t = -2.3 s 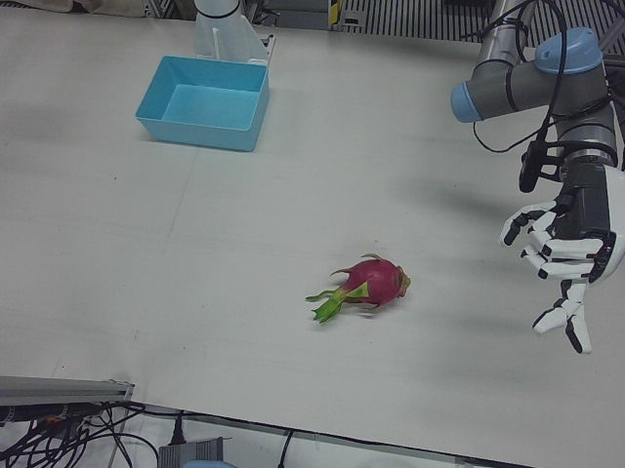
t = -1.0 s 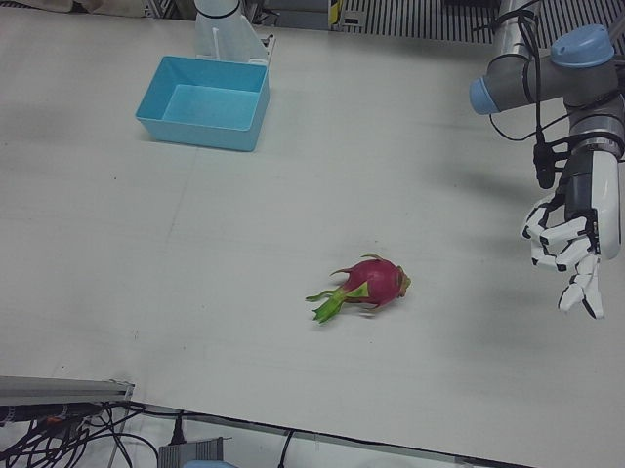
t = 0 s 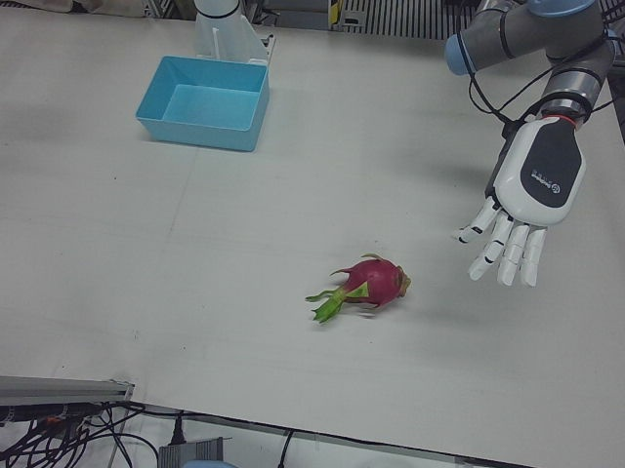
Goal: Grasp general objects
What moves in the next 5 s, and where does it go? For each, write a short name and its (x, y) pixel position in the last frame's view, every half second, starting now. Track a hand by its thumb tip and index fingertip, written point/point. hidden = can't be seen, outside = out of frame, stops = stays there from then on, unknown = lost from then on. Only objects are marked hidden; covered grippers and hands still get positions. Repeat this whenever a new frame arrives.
five-fingered robot hand: (491, 213)/(455, 237) (467, 226)/(453, 242) (439, 239)/(438, 251) (409, 249)/(409, 262) (389, 254)/(378, 273) (369, 260)/(347, 284) (370, 265)/(345, 296) (369, 269)/(345, 300) (365, 272)/(342, 300) stops

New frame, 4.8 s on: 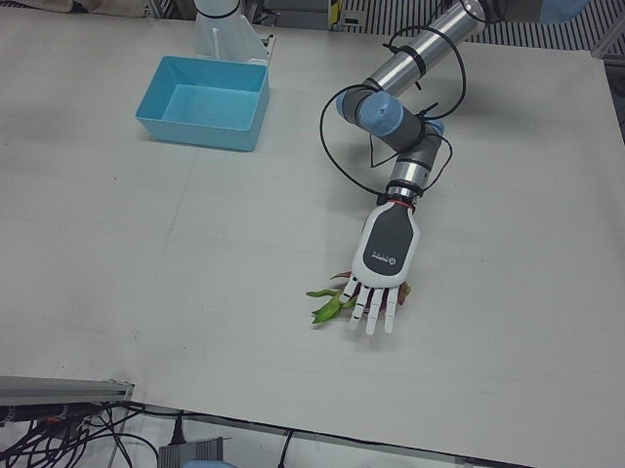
pink dragon fruit with green leaves: (368, 291) (371, 294) (372, 290) (369, 280) (365, 268) (357, 254) (312, 221) (268, 189) (236, 144) (207, 97) (178, 51)
five-fingered robot hand: (364, 276)/(343, 302) (368, 278)/(348, 302) (370, 276)/(351, 297) (367, 270)/(349, 287) (361, 260)/(342, 276) (352, 248)/(331, 263) (307, 213)/(284, 229) (263, 178)/(237, 195) (231, 135)/(205, 147) (201, 90)/(176, 97) (170, 45)/(147, 47)

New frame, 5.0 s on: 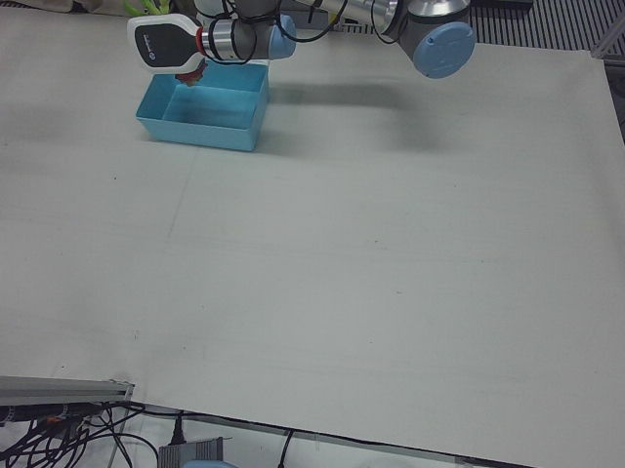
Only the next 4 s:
pink dragon fruit with green leaves: (176, 47) (196, 68) (215, 90) (230, 105) stops
five-fingered robot hand: (168, 41)/(145, 43) (170, 38)/(145, 37) (173, 36)/(146, 31) (177, 45)/(151, 41) (184, 81)/(166, 86) (199, 115)/(186, 122) (240, 160)/(227, 174) (294, 213)/(281, 241) (328, 246)/(314, 283)

